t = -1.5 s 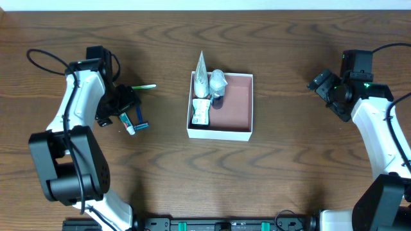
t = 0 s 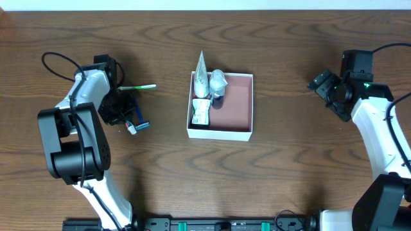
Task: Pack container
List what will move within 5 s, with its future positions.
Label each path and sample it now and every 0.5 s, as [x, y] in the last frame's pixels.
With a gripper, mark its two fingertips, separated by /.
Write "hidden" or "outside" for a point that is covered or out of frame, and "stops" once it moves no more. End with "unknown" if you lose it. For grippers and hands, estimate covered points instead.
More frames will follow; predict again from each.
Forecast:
small teal toothpaste tube: [123, 118] [159, 107] [195, 96] [226, 89] [232, 92] hidden hidden hidden hidden hidden hidden
robot's left gripper: [129, 114]/[130, 113] [125, 104]/[126, 103] [184, 82]/[185, 83] [235, 93]/[236, 93] [242, 98]/[244, 98] [242, 104]/[243, 104] [239, 104]/[240, 105] [235, 101]/[236, 101] [234, 100]/[237, 101] [233, 100]/[239, 101] [239, 90]/[245, 92]

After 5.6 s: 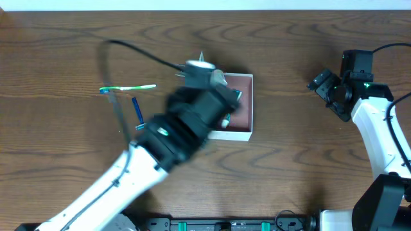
blue disposable razor: [139, 114] [139, 114] [139, 114] [139, 114] [144, 109] [149, 95] hidden hidden hidden hidden hidden
robot's left gripper: [189, 82]/[199, 83] [126, 87]/[136, 83] [140, 108]/[149, 106] [142, 108]/[150, 106] [145, 108]/[146, 108] [147, 87]/[148, 87] [184, 71]/[186, 71] [254, 88]/[255, 88] [258, 94]/[259, 94] [248, 89]/[249, 89] [250, 98]/[251, 98]

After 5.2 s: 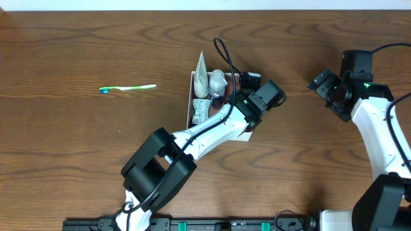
robot's left gripper: [250, 99]/[251, 99] [250, 99]/[253, 100] [248, 97]/[256, 99] [257, 86]/[266, 89] [150, 65]/[160, 62] [120, 66]/[127, 61] [136, 79]/[141, 73] [140, 76]/[145, 70] [141, 80]/[145, 74] [142, 82]/[147, 76] [149, 89]/[153, 85]

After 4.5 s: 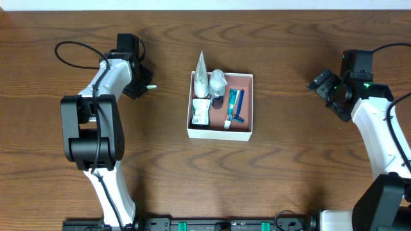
green and white toothbrush: [127, 88] [131, 83] [134, 77] [148, 68] [206, 57] [242, 79] [249, 89] [249, 93] [244, 103] hidden [245, 108]
robot's left gripper: [142, 82]/[147, 76] [149, 89]/[153, 85] [151, 89]/[152, 88] [145, 76]/[146, 76] [215, 86]/[216, 86] [251, 110]/[252, 111] [252, 119]/[252, 119] [251, 121]/[251, 121] [246, 123]/[250, 123] [248, 120]/[253, 121] [232, 103]/[248, 107]

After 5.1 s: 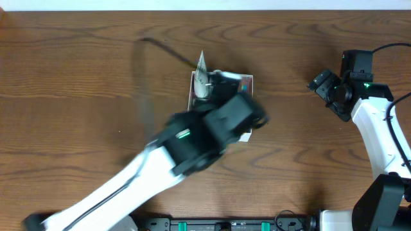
robot's left gripper: [211, 101]/[243, 110] [144, 142]/[187, 153] [173, 144]/[208, 148] [148, 121]/[181, 120] [111, 120]/[141, 114] [110, 129]/[139, 122] stops
robot's right gripper: [316, 85]/[339, 107] [316, 84]/[339, 107] [316, 84]/[339, 107] [316, 85]/[339, 107] [316, 85]/[339, 107] [316, 85]/[339, 107] [316, 85]/[339, 107] [316, 85]/[339, 107] [317, 84]/[339, 107] [329, 79]/[358, 101] [307, 119]/[341, 122]

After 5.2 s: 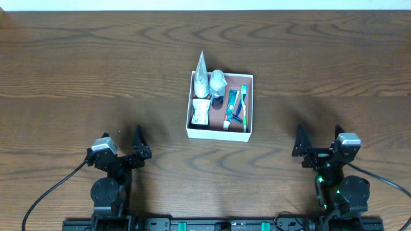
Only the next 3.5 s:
robot's right gripper: [302, 125]/[335, 126] [296, 130]/[329, 129] stops

